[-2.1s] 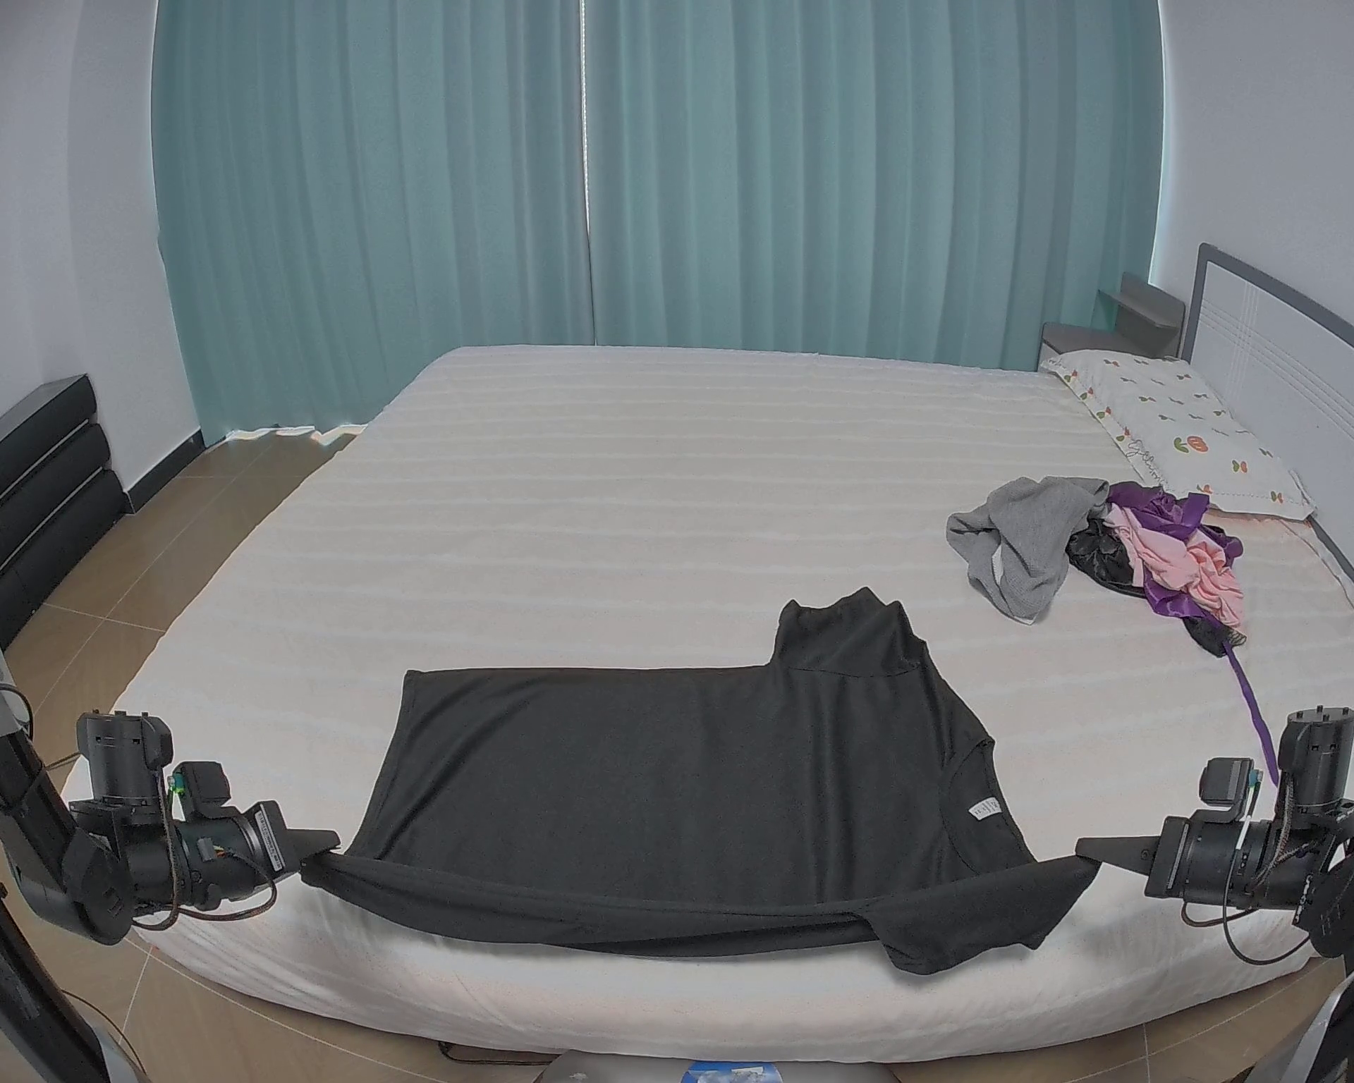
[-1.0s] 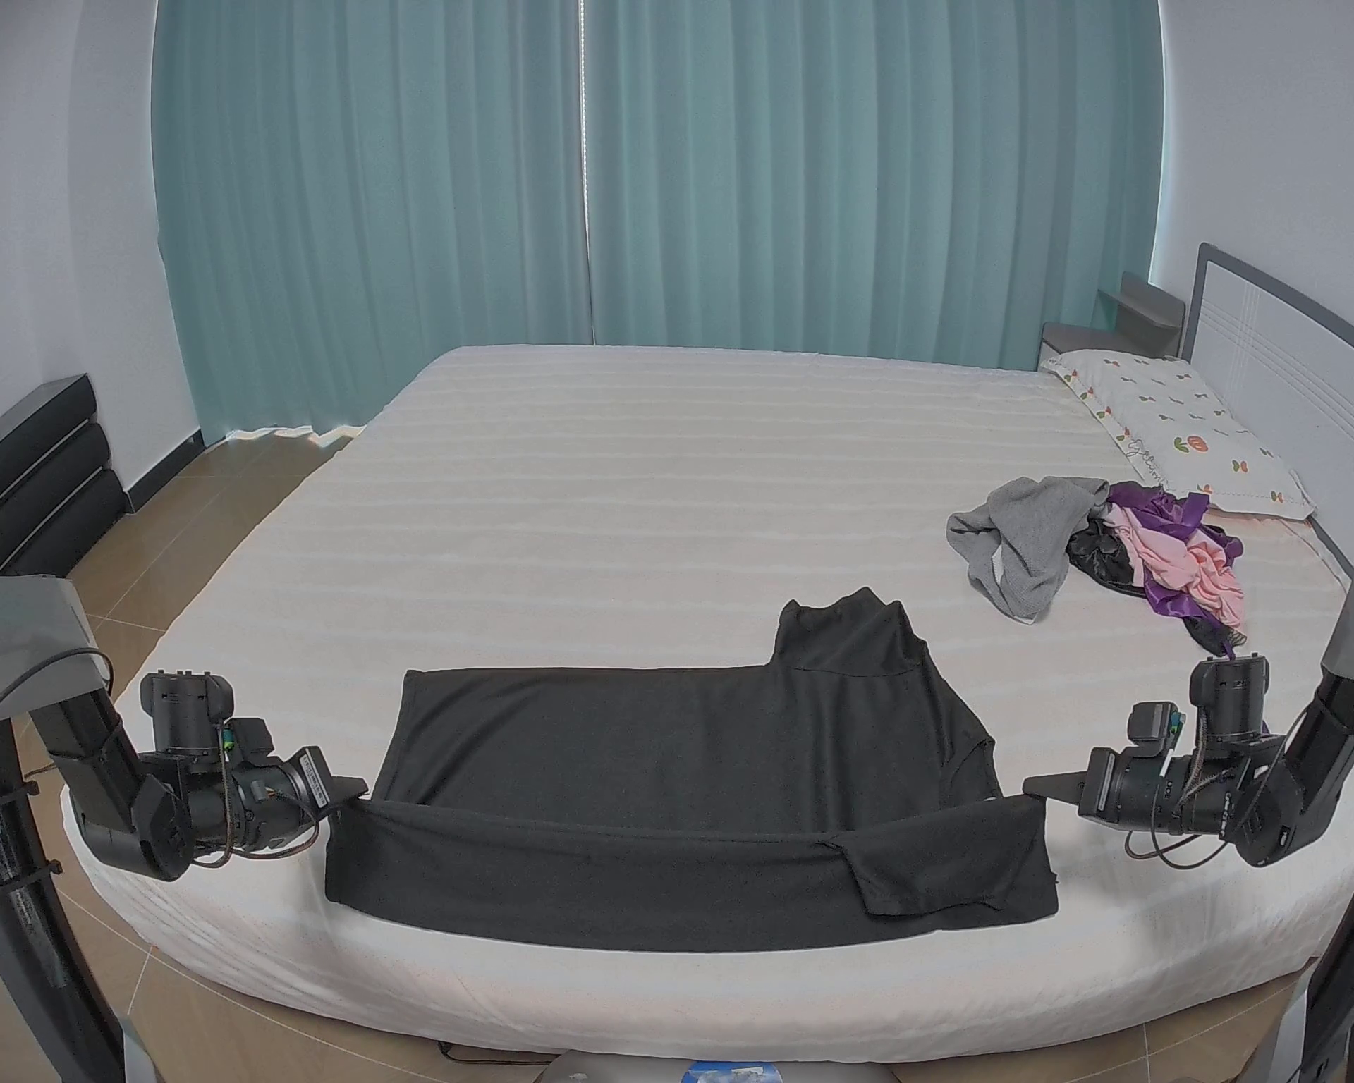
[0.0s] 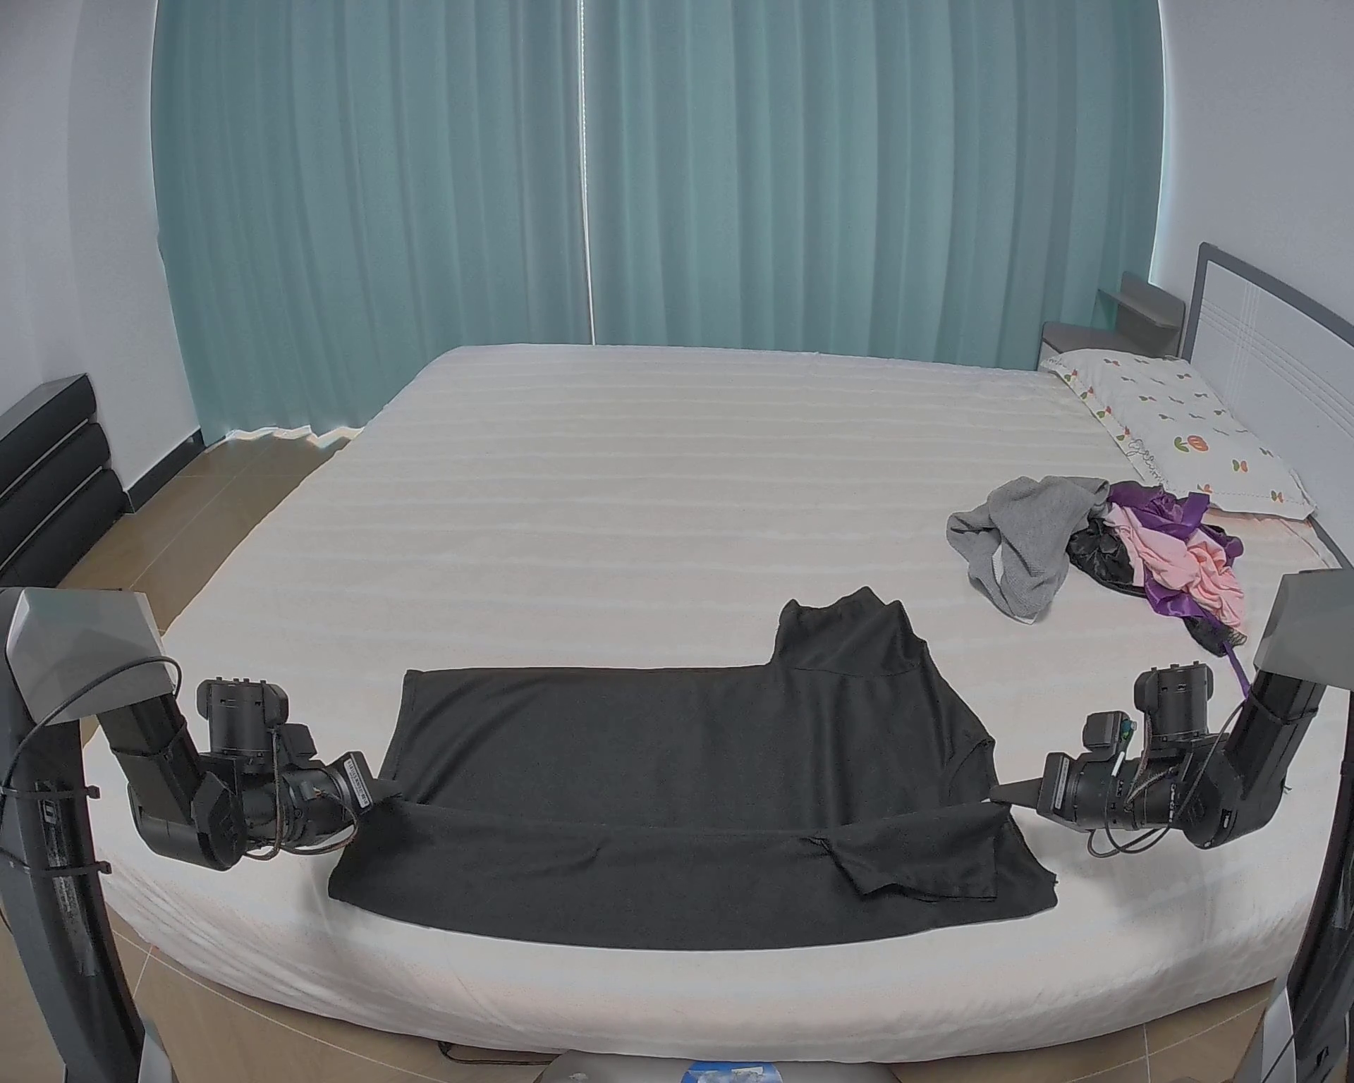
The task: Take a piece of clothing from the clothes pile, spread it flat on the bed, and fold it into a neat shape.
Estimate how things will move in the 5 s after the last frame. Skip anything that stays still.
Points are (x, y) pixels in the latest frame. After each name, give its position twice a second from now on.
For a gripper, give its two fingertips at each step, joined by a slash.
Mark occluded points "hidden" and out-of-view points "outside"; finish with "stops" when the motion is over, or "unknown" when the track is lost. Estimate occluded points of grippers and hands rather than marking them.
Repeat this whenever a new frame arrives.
black T-shirt: (715, 795) (715, 795) (715, 795) (714, 809) (717, 820) (734, 815) stops
robot's left gripper: (388, 795)/(396, 790) (362, 810)/(420, 770) (345, 797)/(395, 743) (341, 797)/(391, 742) (341, 798)/(391, 743) (349, 775)/(398, 718) (360, 781)/(408, 721) (359, 775)/(407, 716) (359, 740)/(406, 681) (390, 671)/(439, 615) (413, 683)/(467, 637)
robot's right gripper: (993, 797)/(995, 798) (969, 783)/(1015, 811) (977, 770)/(1017, 817) stops

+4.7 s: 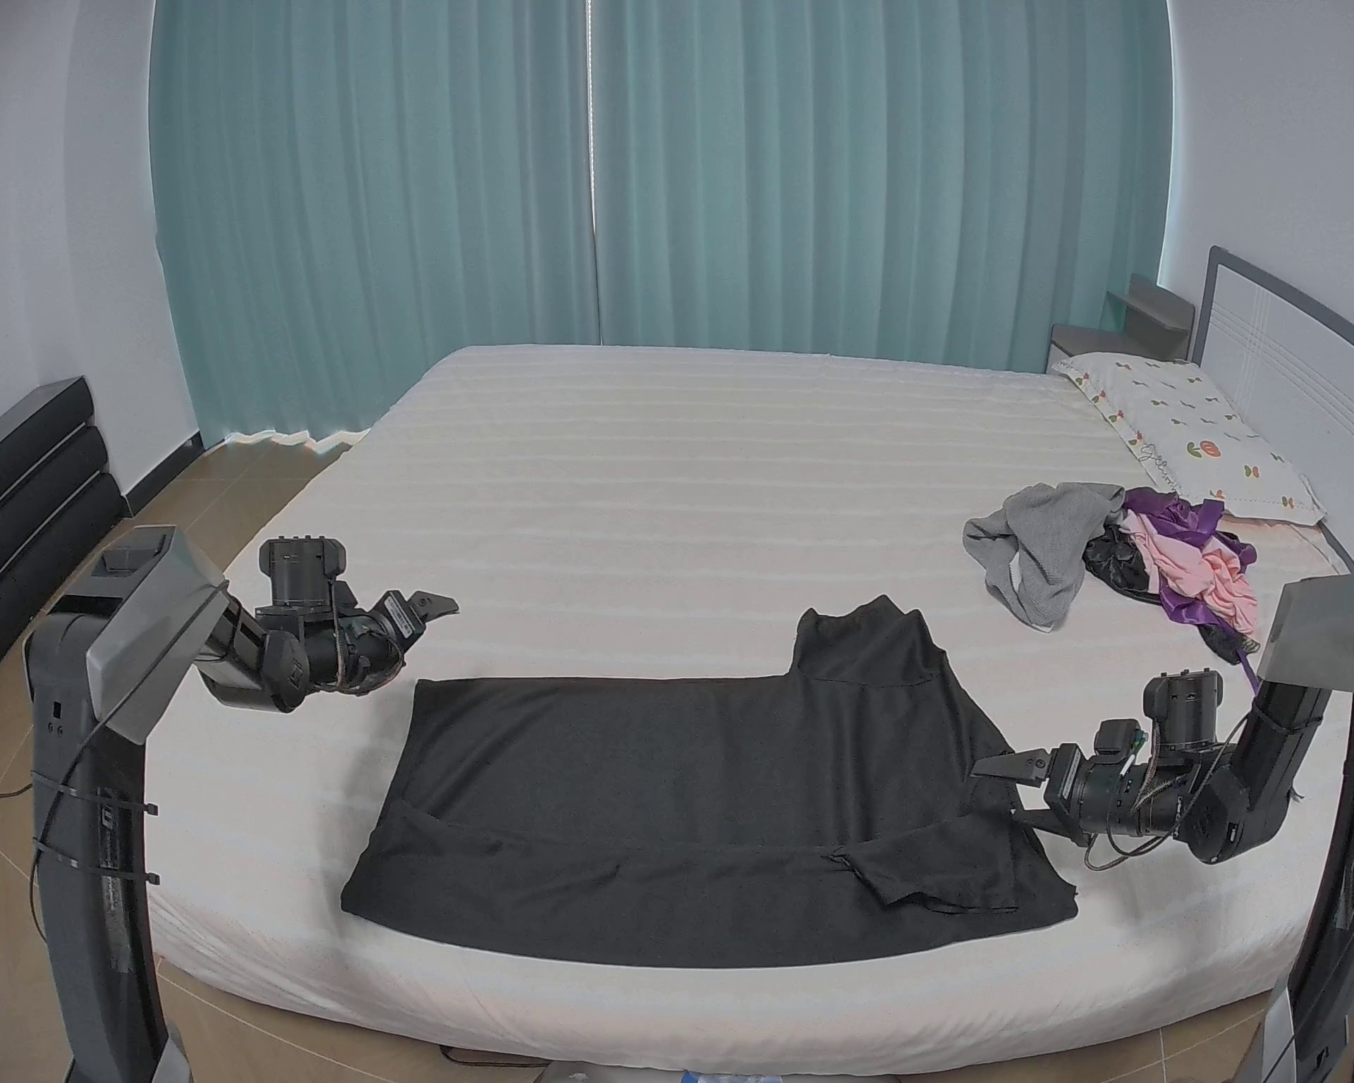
robot's left gripper: (404, 663)/(455, 610) (415, 686)/(469, 641) (431, 678)/(436, 674) (414, 661)/(417, 657) (410, 652)/(412, 648) (408, 648)/(410, 645) (402, 644)/(404, 640) stops
robot's right gripper: (978, 772)/(1017, 817) (976, 770)/(1013, 821) (976, 770)/(1013, 821) (974, 718)/(1018, 768) (937, 641)/(989, 688) (897, 661)/(953, 702) (929, 663)/(983, 705) (950, 680)/(1002, 720) (975, 730)/(1003, 752) (1003, 740)/(1007, 744) (1005, 741)/(1015, 749)

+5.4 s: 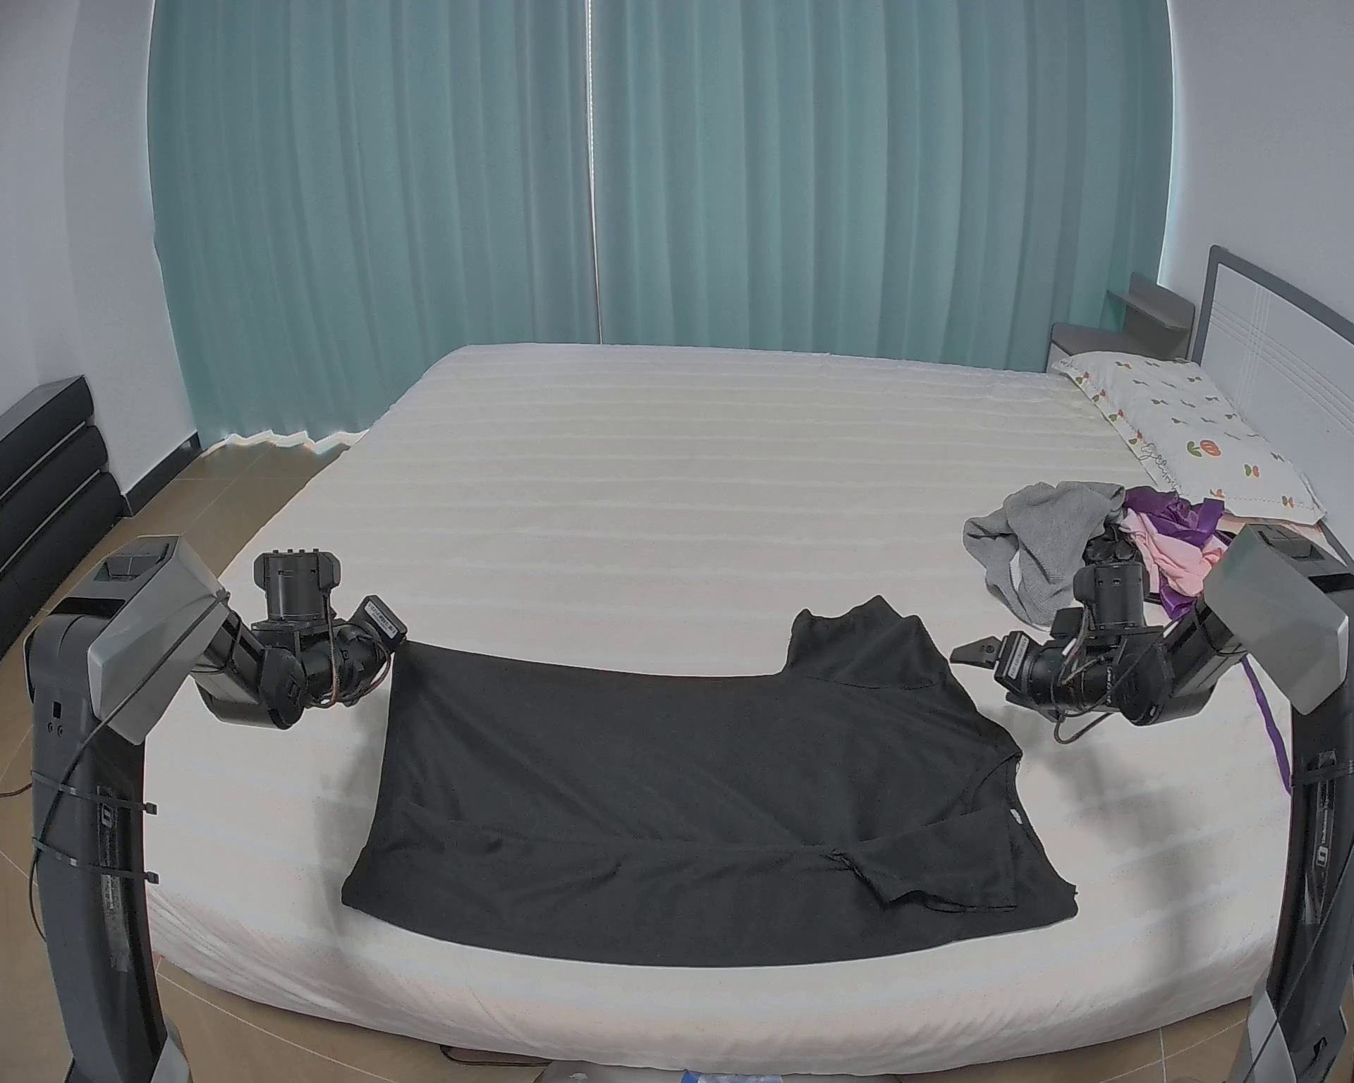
black T-shirt: (715, 800) (715, 800) (715, 798) (711, 791) (708, 783) (707, 777) (707, 773) (707, 776) (707, 783) (707, 793) (707, 800)
robot's left gripper: (399, 643)/(401, 640) (398, 646)/(401, 643) (398, 646)/(401, 642) (394, 634)/(397, 630) (382, 615)/(384, 612) (381, 615)/(384, 611) (380, 614)/(383, 611) (385, 617)/(388, 613) (383, 628)/(386, 624) (386, 638)/(389, 634) (376, 650)/(378, 646)
robot's right gripper: (952, 662)/(1006, 700) (910, 642)/(966, 674) (936, 654)/(939, 655) (963, 625)/(966, 627) (971, 606)/(974, 608) (975, 599)/(977, 601) (977, 594)/(980, 596) (988, 604)/(990, 606) (990, 620)/(992, 622) (985, 639)/(988, 641) (997, 655)/(1000, 658)

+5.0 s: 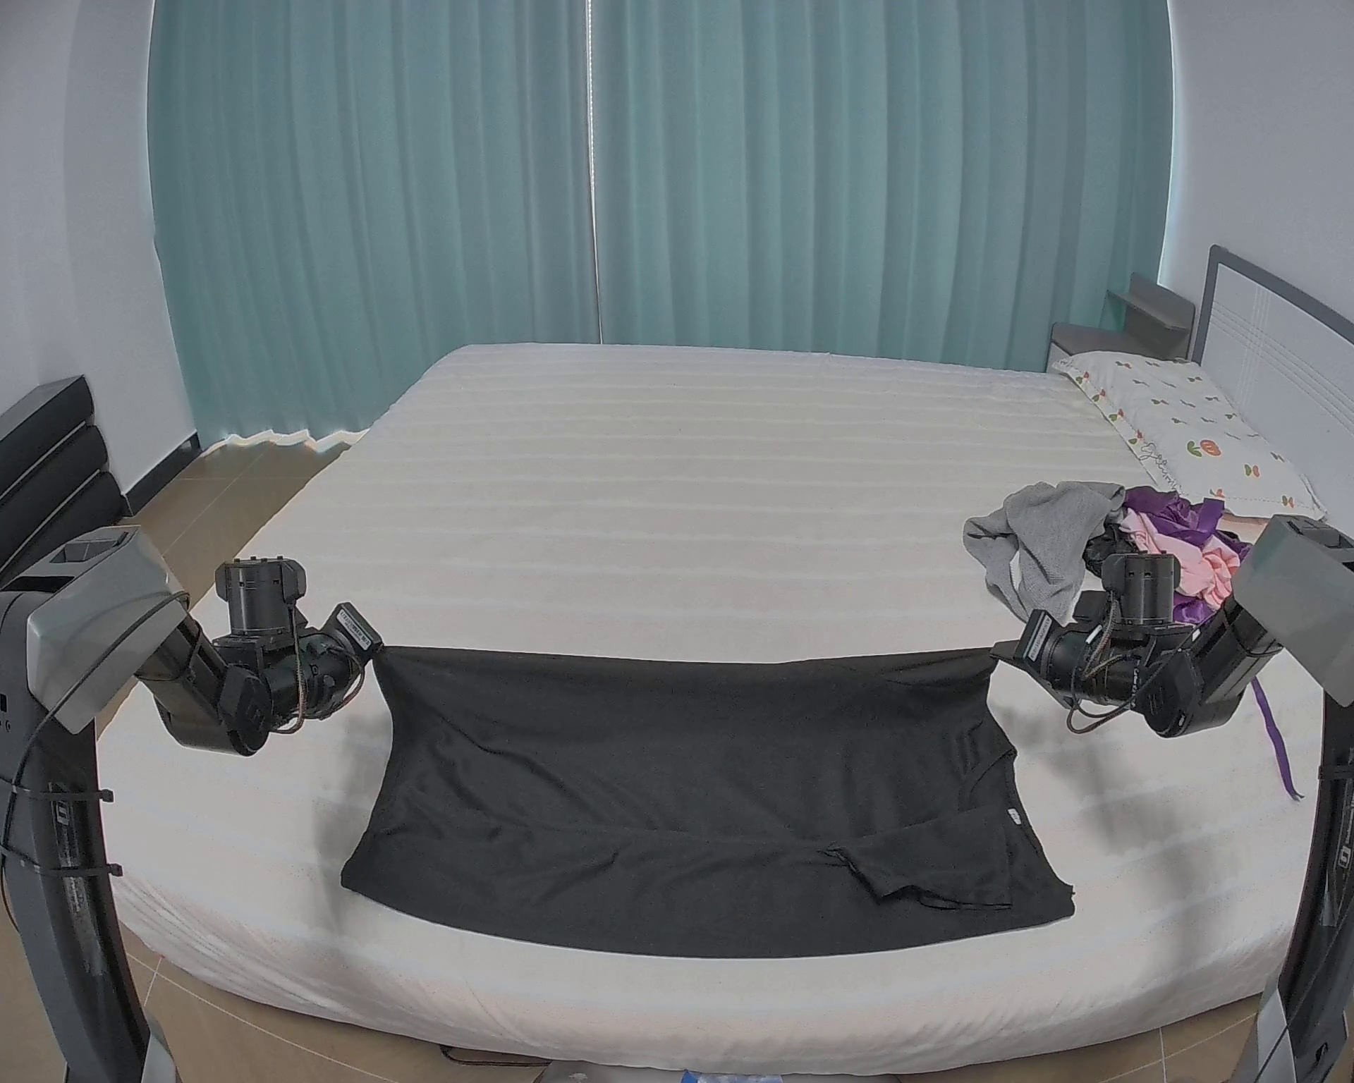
black T-shirt: (707, 800) (713, 829) stops
robot's left gripper: (376, 650)/(378, 646) (376, 714)/(379, 711) (371, 743)/(375, 740) (372, 765)/(375, 762) (344, 790)/(401, 738) (355, 735)/(410, 680) (390, 741)/(447, 690) (404, 727)/(408, 724) (388, 713)/(391, 710) stops
robot's right gripper: (997, 655)/(1000, 658) (1012, 723)/(1015, 725) (1021, 763)/(1024, 765) (1022, 798)/(1025, 799) (997, 760)/(1047, 791) (993, 712)/(1038, 758) (988, 724)/(1033, 771) (995, 733)/(1041, 780) (992, 726)/(1038, 774) (983, 723)/(1025, 766) (1006, 734)/(1009, 737)

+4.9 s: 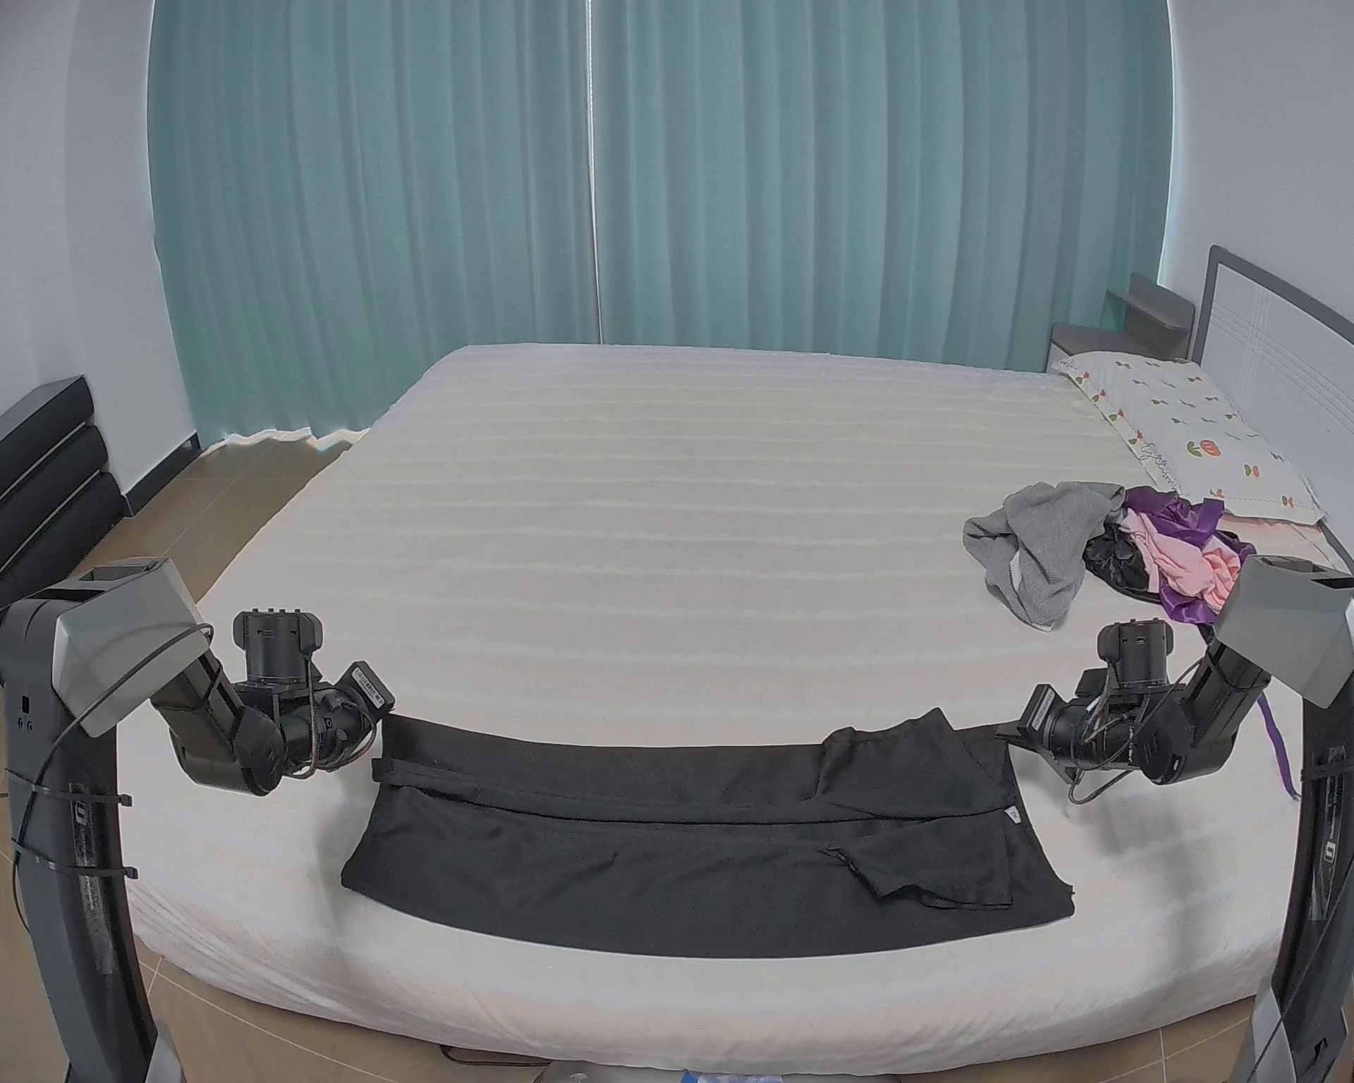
robot's left gripper: (387, 709)/(390, 706) (388, 710)/(391, 707) (367, 735)/(416, 677) (384, 748)/(434, 680) (441, 748)/(497, 684) (427, 806)/(493, 751) (410, 792)/(475, 734) (370, 781)/(439, 727) (359, 783)/(429, 731) (355, 803)/(429, 758) (393, 791)/(410, 781)
robot's right gripper: (1003, 736)/(1006, 739) (1011, 727)/(1015, 731) (995, 696)/(1037, 752) (1003, 708)/(1046, 768) (997, 713)/(1041, 773) (996, 719)/(1041, 778) (991, 721)/(1037, 781) (973, 753)/(1028, 809) (961, 762)/(1013, 810) (992, 781)/(996, 784) (993, 777)/(997, 780)

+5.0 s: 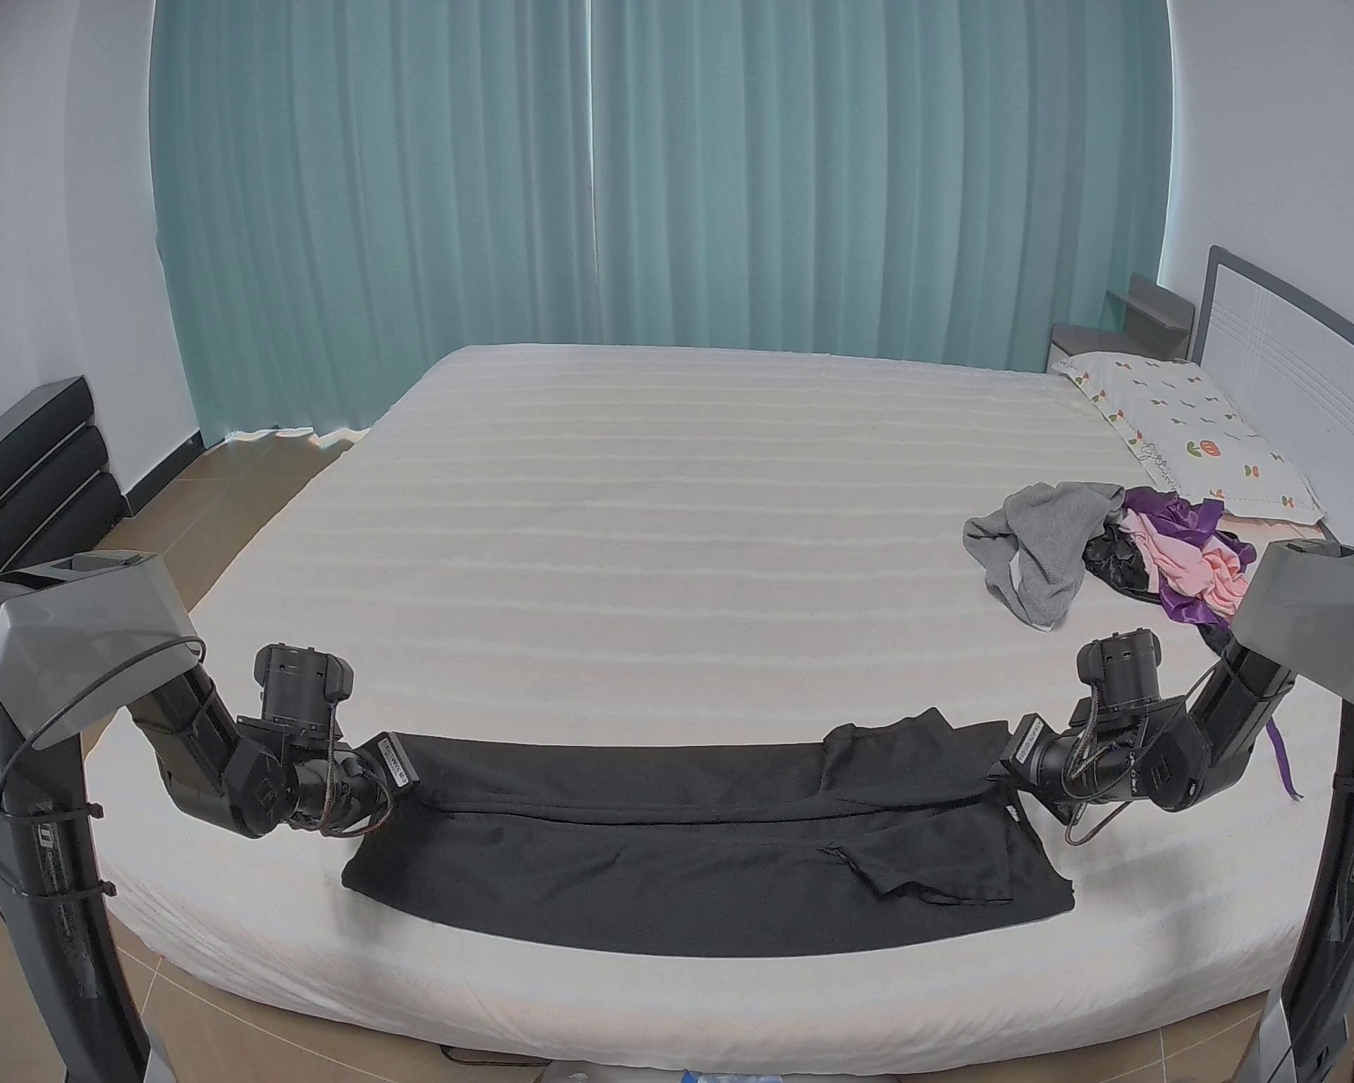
robot's left gripper: (393, 791)/(410, 781) (389, 765)/(393, 763) (383, 639)/(386, 635) (381, 704)/(385, 701) (371, 747)/(375, 746) (372, 787)/(376, 786) (372, 802)/(376, 800) (331, 794)/(411, 768) (368, 752)/(430, 698) (387, 742)/(422, 711) (381, 733)/(384, 730)
robot's right gripper: (993, 777)/(997, 780) (997, 760)/(1000, 764) (1001, 648)/(1003, 652) (1005, 728)/(1007, 731) (1008, 770)/(1011, 772) (1007, 794)/(1010, 795) (1003, 814)/(1007, 815) (999, 750)/(1060, 789) (1002, 717)/(1050, 773) (998, 718)/(1046, 774) (992, 715)/(1039, 771)

